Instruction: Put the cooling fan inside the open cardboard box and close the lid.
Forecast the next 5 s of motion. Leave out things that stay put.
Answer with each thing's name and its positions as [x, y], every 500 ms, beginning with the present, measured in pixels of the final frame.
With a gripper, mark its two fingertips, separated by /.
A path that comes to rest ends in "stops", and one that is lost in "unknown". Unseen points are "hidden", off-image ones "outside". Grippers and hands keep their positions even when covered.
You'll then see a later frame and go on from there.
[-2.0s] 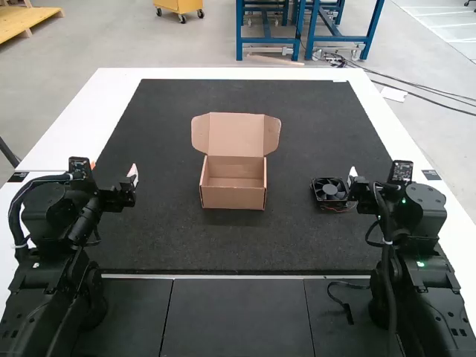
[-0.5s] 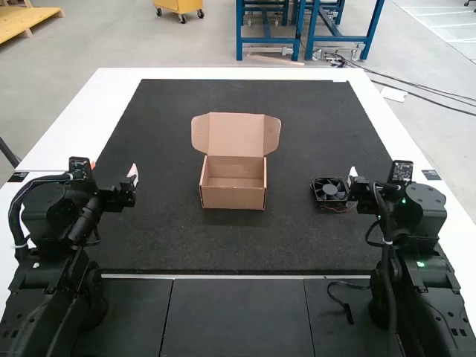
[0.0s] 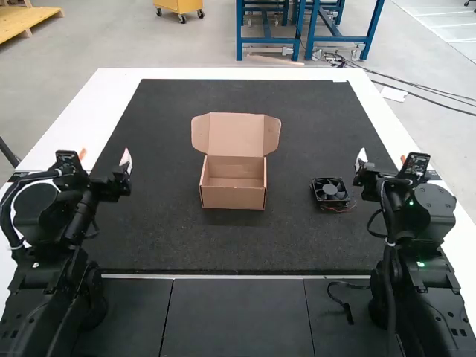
left gripper: [127, 149]/[85, 150] [104, 113]/[54, 113] [105, 109]/[54, 106] [130, 114]/[83, 111] [167, 125]/[129, 112] [173, 141]/[135, 129] [183, 144]/[146, 130] [184, 147]/[149, 130] [184, 148]/[150, 130] [185, 145]/[150, 127] [185, 142]/[150, 124]
right gripper: [363, 148]/[402, 155] [366, 140]/[405, 150] [374, 109]/[415, 117] [367, 128]/[406, 134] [365, 133]/[404, 138] [353, 152]/[390, 155] [343, 175]/[381, 178] [349, 177]/[384, 180] [347, 181]/[380, 183] [343, 186]/[376, 188] [341, 189]/[373, 192]

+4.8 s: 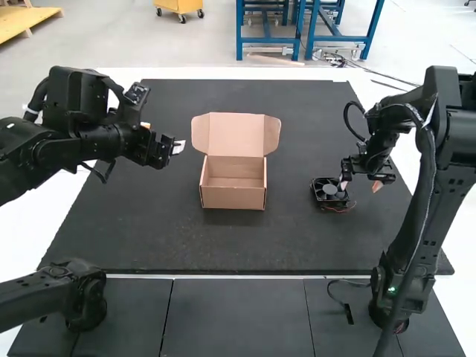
black cooling fan: [329, 193] [329, 193] [331, 192] [332, 191] [333, 190] [335, 180] [339, 165] [338, 162] [317, 161] [282, 157] [252, 158]
left gripper: [185, 144]/[150, 125] [185, 140]/[150, 122] [184, 138]/[149, 120] [183, 136]/[147, 118] [182, 134]/[146, 115] [180, 135]/[145, 116] [180, 140]/[145, 121] [181, 145]/[146, 125] [181, 148]/[147, 128] [178, 147]/[144, 127] [175, 145]/[139, 126]
right gripper: [341, 190]/[373, 192] [341, 189]/[372, 191] [342, 190]/[364, 193] [344, 190]/[353, 196] [344, 189]/[350, 194] [348, 180]/[352, 184] [355, 165]/[359, 169] [354, 163]/[360, 167] [334, 162]/[339, 167] [298, 158]/[304, 162] [269, 157]/[274, 162]

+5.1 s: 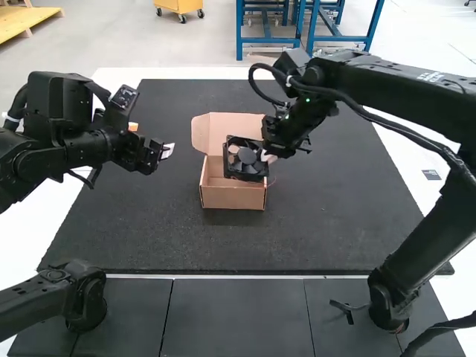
black cooling fan: [246, 158] [231, 159] [225, 159] [230, 162] [233, 167] [233, 173] [233, 179] [232, 184] stops
left gripper: [174, 145]/[138, 126] [173, 143]/[137, 123] [173, 142]/[136, 123] [172, 141]/[135, 122] [170, 140]/[133, 121] [169, 138]/[130, 119] [169, 137]/[131, 119] [170, 138]/[132, 119] [181, 142]/[150, 127] [184, 139]/[167, 132] [183, 132]/[178, 131]
right gripper: [263, 157]/[268, 161] [245, 156]/[250, 160] [240, 155]/[245, 158] [244, 158]/[249, 161] [247, 163]/[251, 166] [246, 169]/[251, 172] [240, 162]/[251, 166] [231, 145]/[251, 150] [227, 113]/[260, 124] [256, 115]/[271, 123] [266, 120]/[269, 123]

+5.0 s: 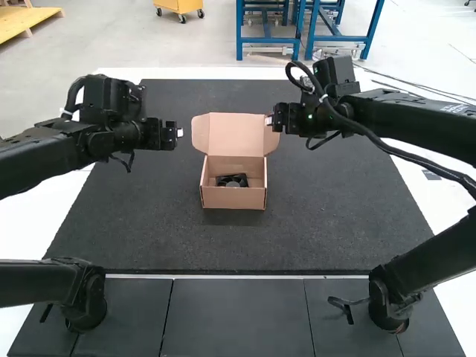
left gripper: [183, 132]/[178, 131] [170, 131]/[167, 130] [174, 126]/[171, 126] [181, 122]/[178, 121] [195, 124]/[193, 124] [199, 126]/[197, 125] [201, 126]/[199, 126] [202, 126]/[199, 126] [202, 127]/[199, 126] stops
right gripper: [266, 120]/[269, 123] [262, 123]/[265, 126] [268, 120]/[270, 123] [268, 119]/[270, 122] [273, 121]/[275, 124] [276, 122]/[278, 125] [275, 119]/[278, 122] [269, 120]/[270, 123] [268, 122]/[269, 125] [260, 125]/[262, 129] [263, 130]/[264, 134]

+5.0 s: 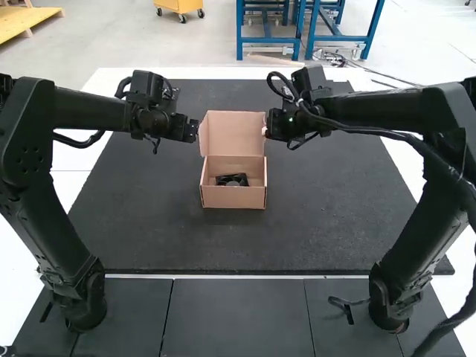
cardboard box with lid: [234, 160] [234, 159] [234, 160] [234, 163] [234, 167] [235, 172] [235, 173] [235, 173] [235, 175] [235, 178] [235, 182]
left gripper: [201, 131]/[199, 130] [205, 134]/[203, 132] [204, 136]/[202, 134] [202, 141]/[200, 139] [202, 145]/[200, 143] [199, 148]/[197, 145] [197, 137]/[195, 135] [217, 122]/[215, 120] [229, 121]/[227, 119] [230, 139]/[228, 137] [230, 156]/[228, 155]
right gripper: [263, 130]/[264, 134] [259, 143]/[261, 147] [259, 147]/[261, 151] [263, 151]/[264, 155] [264, 159]/[266, 163] [264, 167]/[265, 170] [260, 170]/[262, 173] [275, 155]/[279, 159] [284, 145]/[291, 149] [280, 142]/[297, 145] [277, 138]/[302, 141]

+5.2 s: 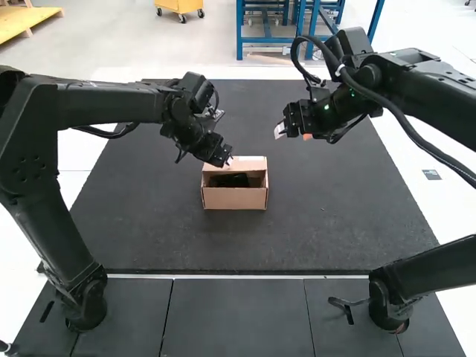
left gripper: [231, 164]/[228, 162] [229, 174]/[227, 172] [228, 181]/[226, 179] [226, 151]/[224, 148] [199, 129]/[184, 126] [165, 109]/[133, 107] [138, 99]/[94, 98] [142, 132]/[100, 130] [145, 156]/[105, 153] [144, 164]/[105, 159] [141, 166]/[100, 160]
right gripper: [276, 137]/[304, 139] [278, 145]/[306, 147] [278, 147]/[307, 148] [277, 140]/[306, 143] [289, 135]/[320, 140] [304, 132]/[338, 137] [319, 133]/[355, 139] [328, 157]/[365, 160] [339, 164]/[377, 166] [346, 158]/[383, 162] [344, 167]/[380, 170]

